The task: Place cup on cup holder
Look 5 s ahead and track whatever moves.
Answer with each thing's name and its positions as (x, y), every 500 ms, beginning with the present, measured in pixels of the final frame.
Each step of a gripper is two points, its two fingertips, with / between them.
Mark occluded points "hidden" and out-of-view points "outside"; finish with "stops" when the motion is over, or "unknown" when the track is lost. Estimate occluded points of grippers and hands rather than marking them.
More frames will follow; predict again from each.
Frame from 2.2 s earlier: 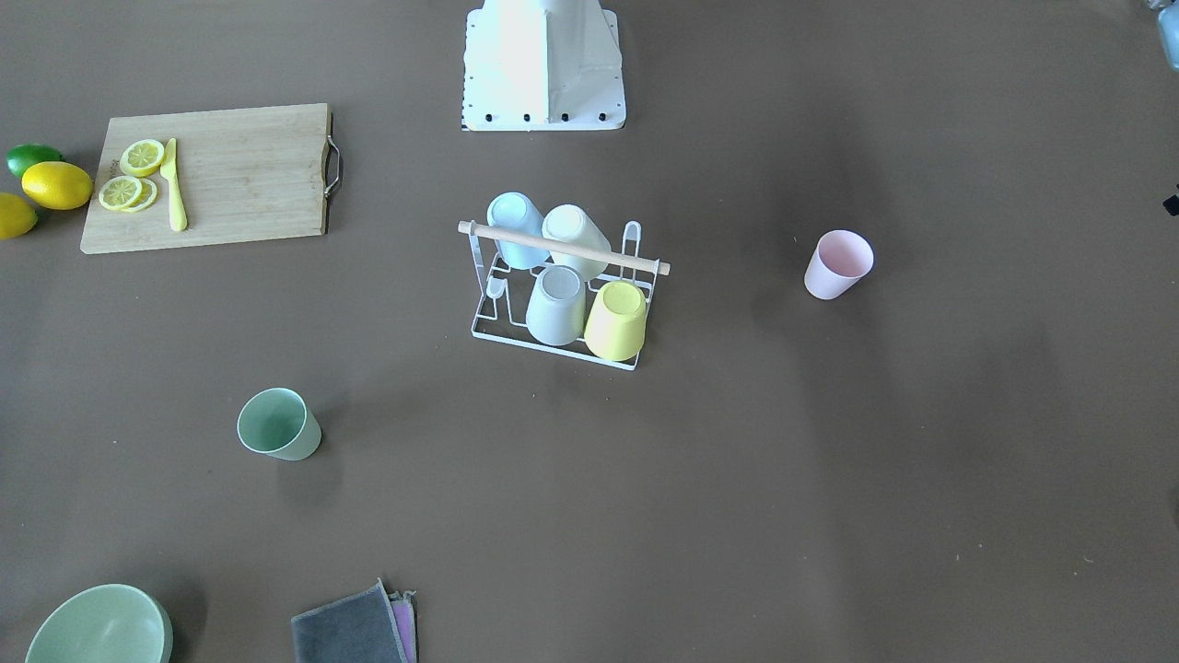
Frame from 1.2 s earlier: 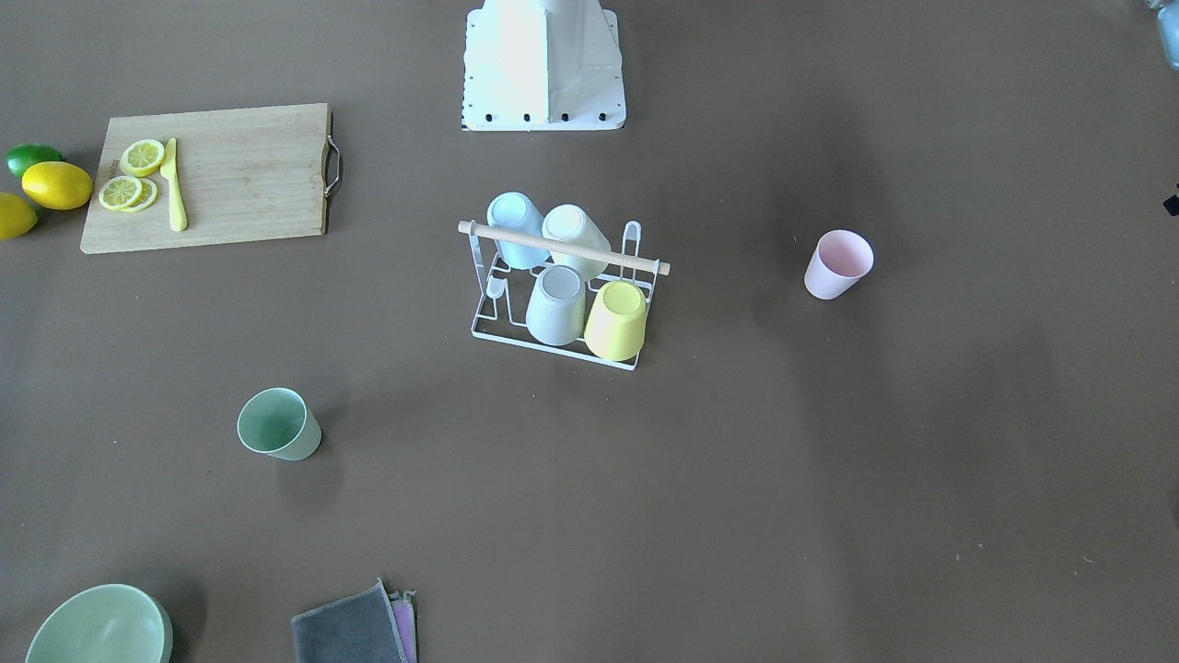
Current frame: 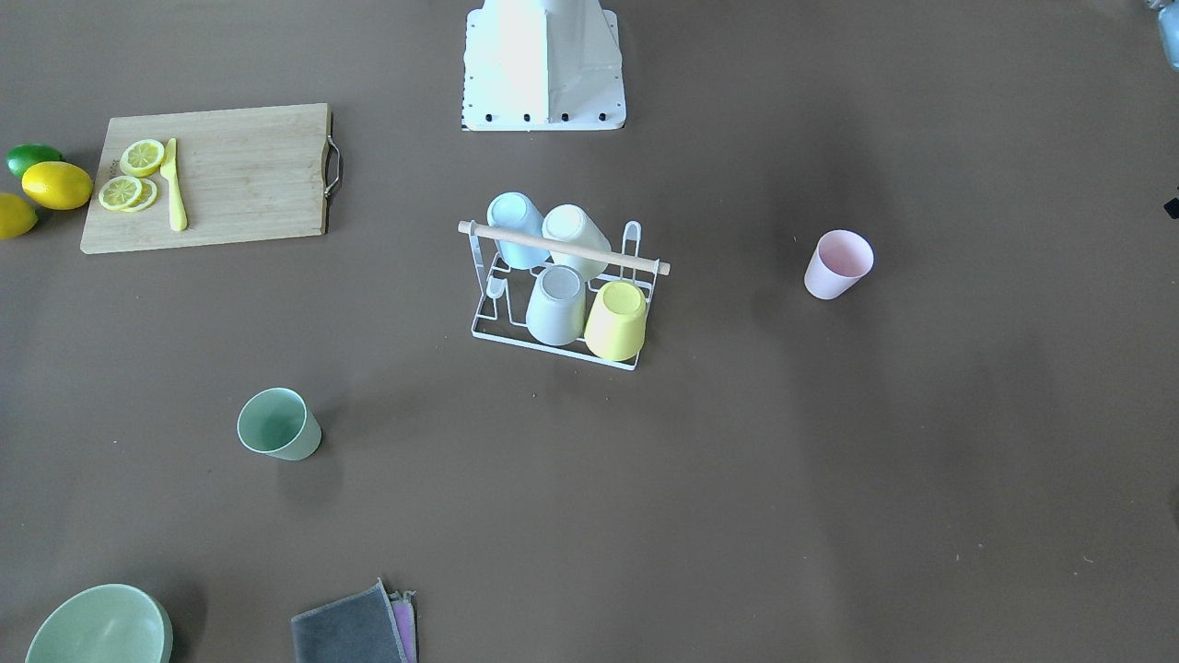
robot's left gripper: outside/(1171, 211) outside/(1170, 211) outside/(1170, 211) outside/(1170, 212) outside/(1171, 212) outside/(1172, 213) outside/(1172, 216) outside outside/(1167, 260) (1143, 260)/(1065, 275) (1083, 257)/(1004, 261)
robot's right gripper: outside outside outside outside outside outside outside outside (131, 319)/(38, 343) (198, 401)/(101, 428) (262, 485)/(161, 516)

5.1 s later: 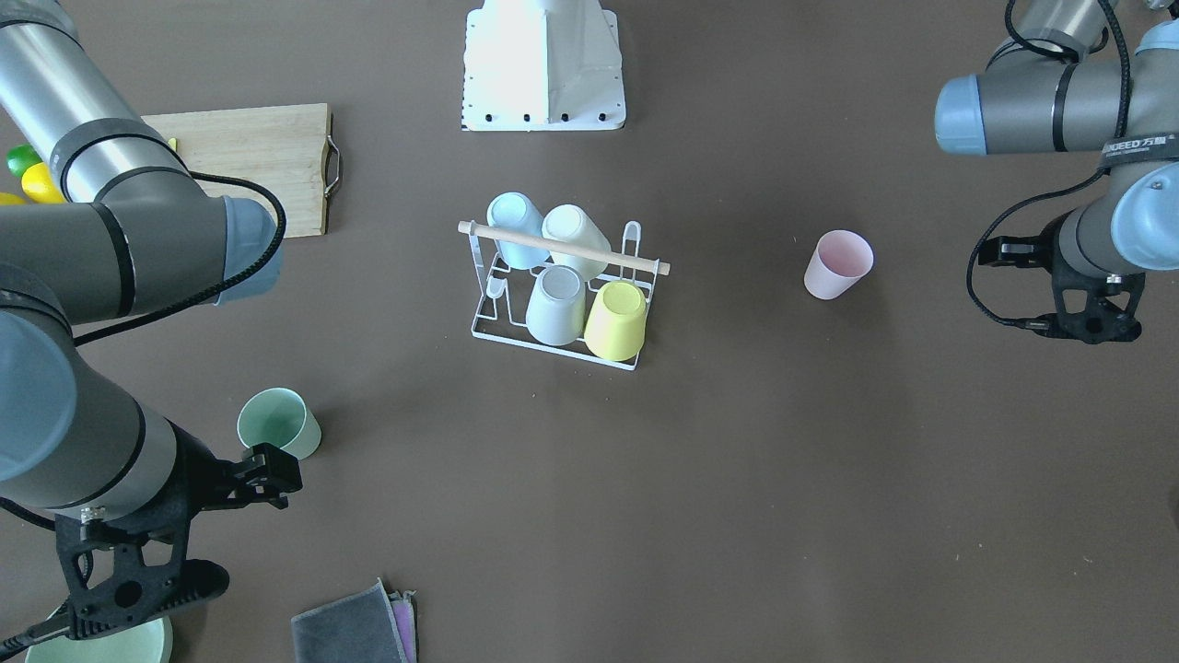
robot's left gripper: (1077, 259)/(997, 258) (1020, 270)/(942, 254) (942, 284)/(871, 265) (909, 297)/(842, 276) (883, 294)/(819, 275) (872, 290)/(810, 272) (870, 283)/(810, 267) (873, 272)/(816, 257) (868, 262)/(821, 251) stops
robot's right gripper: (279, 498)/(177, 531) (328, 535)/(230, 571) (329, 534)/(239, 570) (329, 519)/(246, 554) (332, 479)/(252, 508) (325, 454)/(249, 484) (330, 438)/(257, 468) (329, 429)/(259, 458) (329, 427)/(259, 456) stops

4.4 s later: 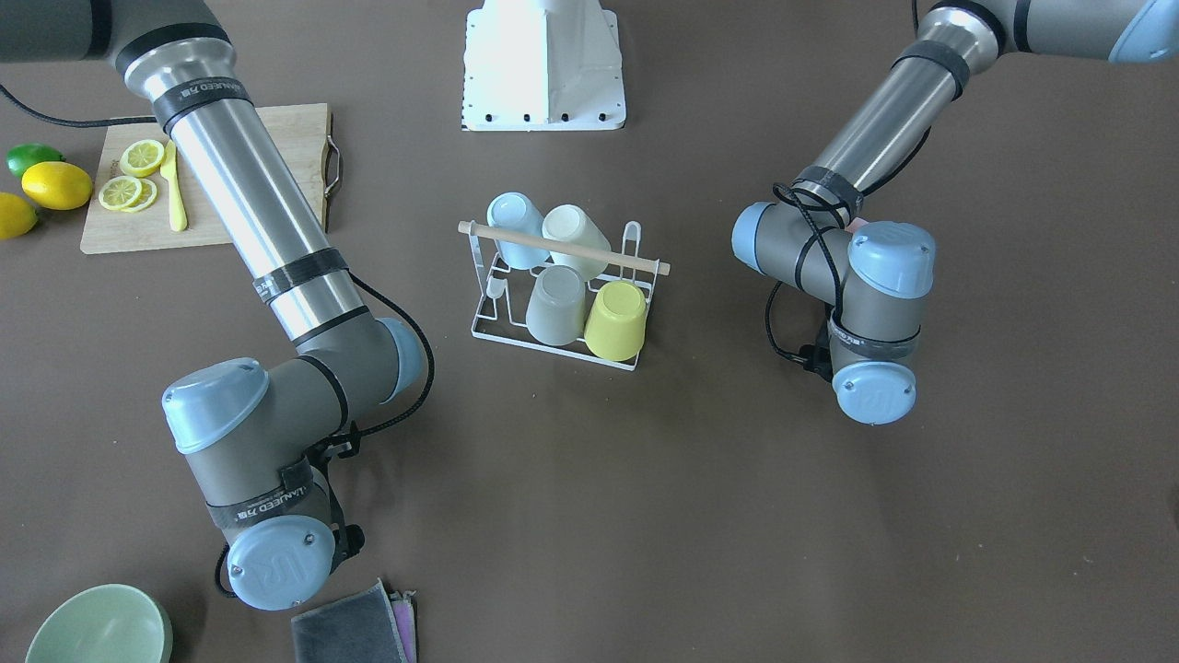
green cup: hidden hidden hidden hidden hidden hidden (301, 447) (310, 466) (320, 484) (369, 430) (425, 361)
pink cup: (842, 260) (856, 260) (867, 263) (832, 316) (792, 309) (745, 213) (709, 167) (685, 179) (661, 190) (642, 201) (630, 212)
robot's left gripper: (869, 258)/(822, 247) (868, 256)/(824, 246) (889, 264)/(842, 255) (884, 339)/(837, 315) (822, 331)/(776, 295) (747, 241)/(707, 199) (731, 189)/(690, 145) (715, 206)/(671, 168) (678, 219)/(636, 182) (658, 230)/(616, 193) (647, 237)/(606, 201)
robot's right gripper: (328, 425)/(259, 453) (326, 421)/(259, 448) (317, 416)/(264, 439) (310, 420)/(258, 442) (298, 447)/(242, 474) (316, 443)/(256, 471) (357, 464)/(295, 492) (370, 507)/(309, 542) (354, 500)/(298, 546) (442, 402)/(396, 453) (467, 350)/(427, 404)

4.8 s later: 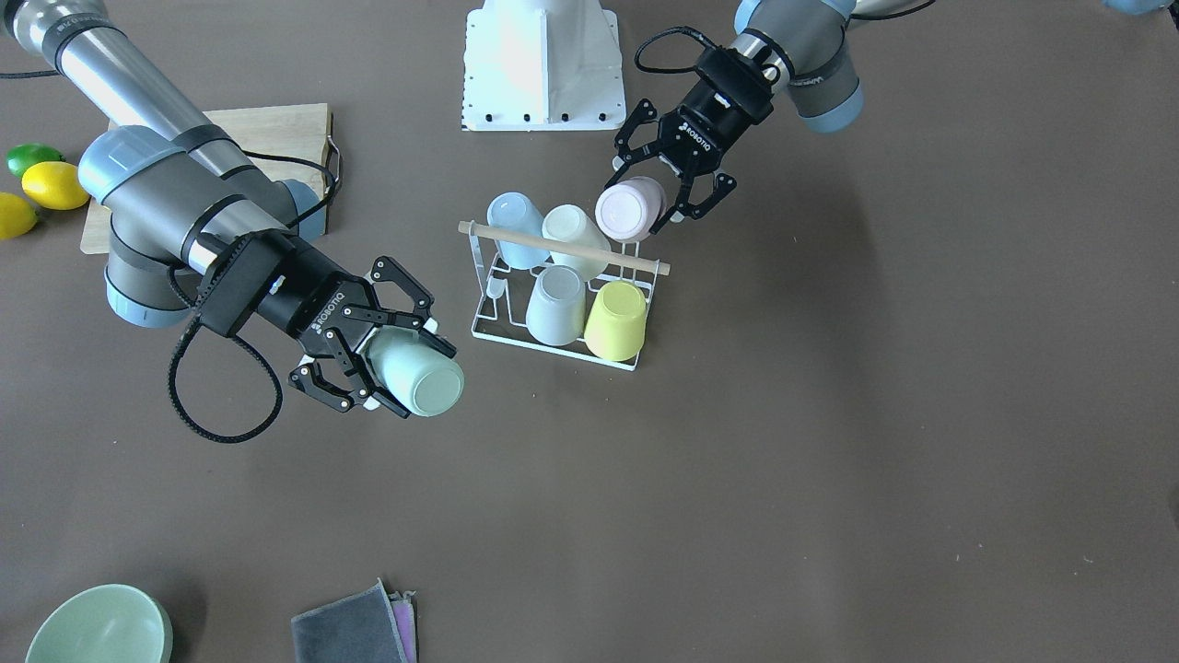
green cup: (415, 372) (448, 337) (481, 303) (506, 276) (505, 273) (504, 270) (501, 278) (496, 297) stops
pink cup: (630, 208) (629, 221) (629, 235) stops
robot's left gripper: (648, 236)/(607, 199) (651, 243)/(609, 207) (657, 250)/(614, 216) (669, 252)/(612, 206) (729, 219)/(673, 170) (904, 241)/(842, 205) (1088, 215)/(1035, 219) (1167, 196)/(1113, 214) outside outside outside
robot's right gripper: (456, 363)/(415, 416) (502, 311)/(466, 366) (535, 269)/(506, 324) (543, 264)/(516, 317) (542, 272)/(515, 324) (538, 256)/(514, 309) (528, 252)/(505, 305) (521, 245)/(487, 316) (485, 318)/(437, 389) (449, 446)/(379, 496) (380, 457)/(296, 482)

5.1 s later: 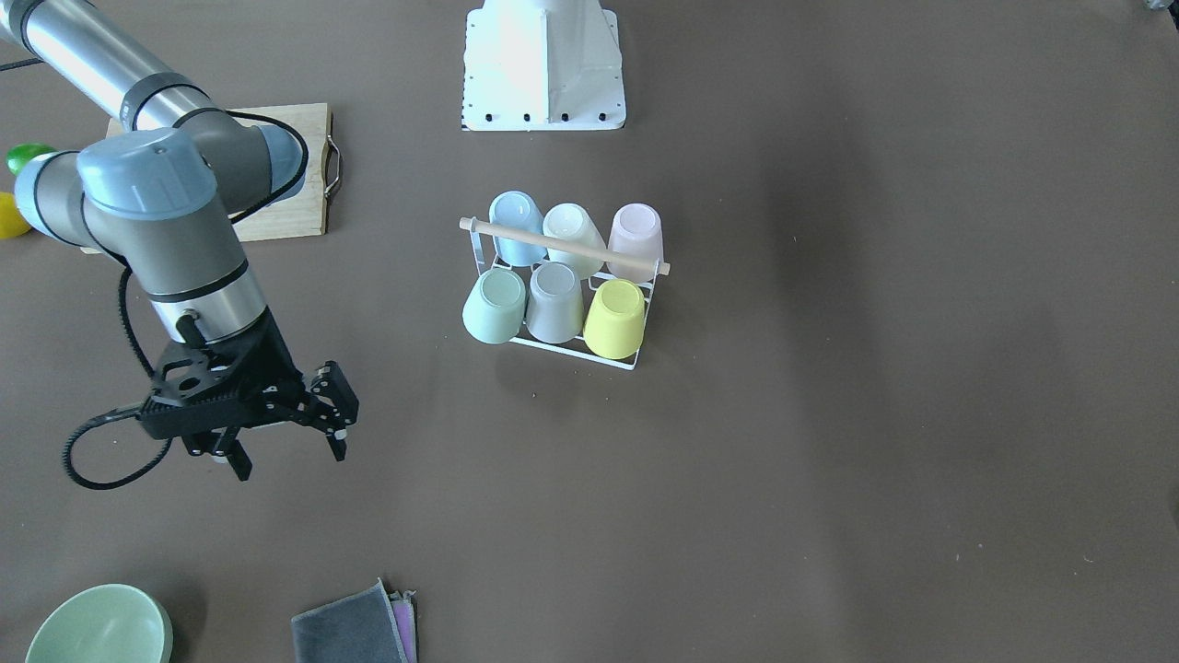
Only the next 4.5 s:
robot's right gripper: (339, 459)/(252, 477) (87, 431)/outside outside outside outside outside outside outside outside outside

